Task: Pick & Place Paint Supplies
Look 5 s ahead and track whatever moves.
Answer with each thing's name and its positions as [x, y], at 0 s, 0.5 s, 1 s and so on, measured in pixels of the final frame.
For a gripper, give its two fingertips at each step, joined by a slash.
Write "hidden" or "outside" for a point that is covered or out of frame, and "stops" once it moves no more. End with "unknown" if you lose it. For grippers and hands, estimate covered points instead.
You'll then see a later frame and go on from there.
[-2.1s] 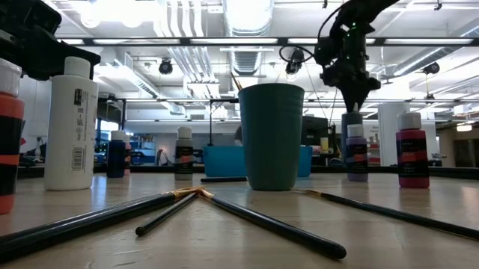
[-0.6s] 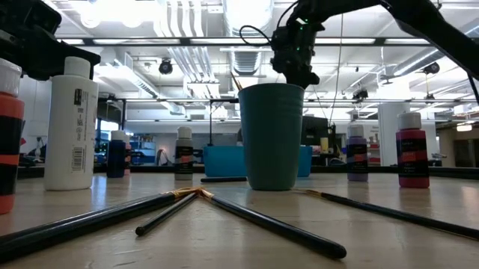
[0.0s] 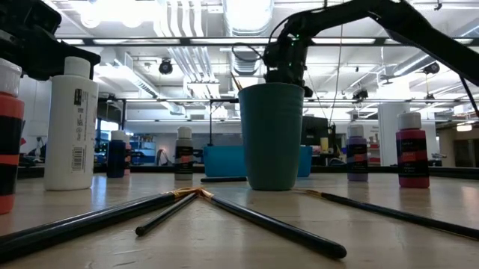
robot's right gripper: [284, 114]/[288, 115] [286, 121]/[290, 122] [286, 121]/[291, 123] [287, 120]/[291, 122] [291, 103]/[299, 107] [296, 61]/[301, 66] [304, 15]/[308, 22] [308, 8]/[309, 13] [306, 13]/[307, 14] [308, 31]/[309, 32] [321, 24]/[321, 24]

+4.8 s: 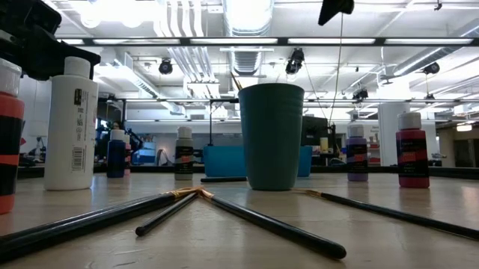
large white paint bottle: [72, 126] [72, 126] [72, 126] [65, 124] [59, 123] [52, 122] stops
robot's left gripper: [98, 70]/[95, 69] [98, 70]/[95, 69] [98, 70]/[95, 69] [64, 96]/[61, 94] [45, 84]/[41, 81] [45, 89]/[41, 87] [89, 87]/[87, 85] [97, 57]/[94, 55] [97, 1]/outside stops
robot's right gripper: [320, 27]/[320, 27] [307, 3]/[307, 3] [322, 4]/[322, 4] outside outside outside [372, 1]/[372, 1] outside outside [356, 0]/[356, 1] [361, 33]/[361, 34]

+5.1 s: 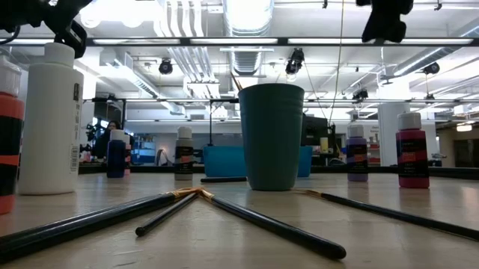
purple paint bottle: [357, 153] [357, 153] [357, 153] [357, 153] [357, 153] [356, 153] [352, 153] [352, 153] [352, 153] [342, 138] [329, 120]
robot's right gripper: [363, 40]/[363, 42] [350, 72]/[352, 79] [348, 99]/[349, 104] [350, 108]/[354, 112] [356, 127]/[360, 129] [354, 136]/[357, 139] [350, 133]/[354, 136] [348, 137]/[352, 139] [348, 137]/[351, 139] [349, 137]/[352, 138] [342, 119]/[345, 121]

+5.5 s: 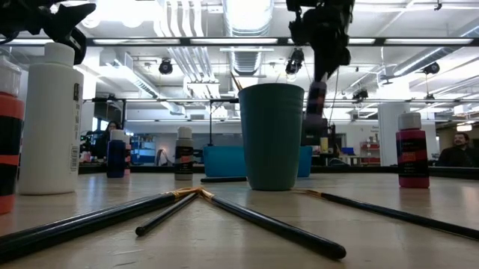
purple paint bottle: [316, 101] [291, 97] hidden hidden hidden hidden hidden hidden hidden hidden hidden
robot's left gripper: [99, 15]/[89, 1] [99, 15]/[89, 2] [98, 23]/[88, 10] [98, 27]/[88, 15] [97, 36]/[87, 25] [96, 37]/[86, 26] [96, 37]/[86, 26] [96, 37]/[86, 26] [96, 37]/[86, 26] [95, 33]/[86, 21] [80, 49]/[72, 36]
robot's right gripper: [317, 82]/[320, 85] [294, 70]/[297, 74] [271, 90]/[273, 92] [277, 105]/[279, 107] [283, 125]/[285, 126] [289, 134]/[292, 135] [290, 136]/[294, 137] [295, 140]/[299, 141] [293, 139]/[300, 140] [295, 103]/[301, 105] [296, 65]/[302, 69]

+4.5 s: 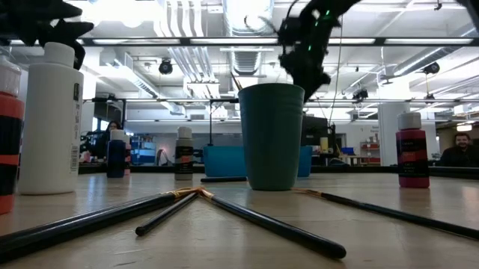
large white paint bottle: [52, 122] [52, 122] [52, 122] [52, 122] [52, 122] [52, 122] [57, 122] [61, 122] [68, 123] [80, 125] [91, 127]
robot's left gripper: [95, 33]/[86, 21] [80, 49]/[72, 36] [46, 61]/[21, 27] [31, 79]/[1, 46] [31, 114]/outside [34, 124]/outside [51, 109]/[6, 91] [67, 115]/[32, 103] [77, 114]/[36, 100] [89, 116]/[56, 107] [108, 122]/[88, 117]
robot's right gripper: [295, 103]/[301, 105] [296, 65]/[302, 69] [301, 77]/[306, 81] [300, 84]/[305, 87] [299, 85]/[306, 88] [296, 84]/[303, 87] [295, 83]/[303, 87] [294, 83]/[302, 87] [292, 82]/[300, 86] stops

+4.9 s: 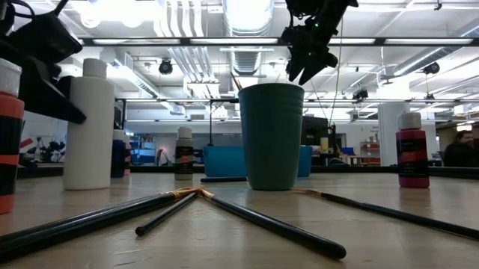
large white paint bottle: [90, 126] [94, 128] [95, 128] [103, 121] [132, 89] [160, 57] [190, 38] [225, 73] [259, 107] [256, 118] [255, 119]
robot's left gripper: [105, 120]/[83, 114] [117, 117]/[99, 114] [116, 123]/[102, 121] [115, 120]/[107, 119] [124, 96]/[116, 90] [158, 40]/[155, 34] [200, 39]/[202, 32] [238, 66]/[241, 63] [260, 94]/[263, 92] [259, 104]/[262, 103] [257, 104]/[261, 103]
robot's right gripper: [290, 81]/[299, 85] [290, 81]/[299, 85] [291, 82]/[299, 85] [290, 82]/[299, 85] [296, 84]/[304, 86] [311, 90]/[321, 92] [326, 95]/[334, 95] [335, 99]/[343, 97] [336, 99]/[344, 98] stops

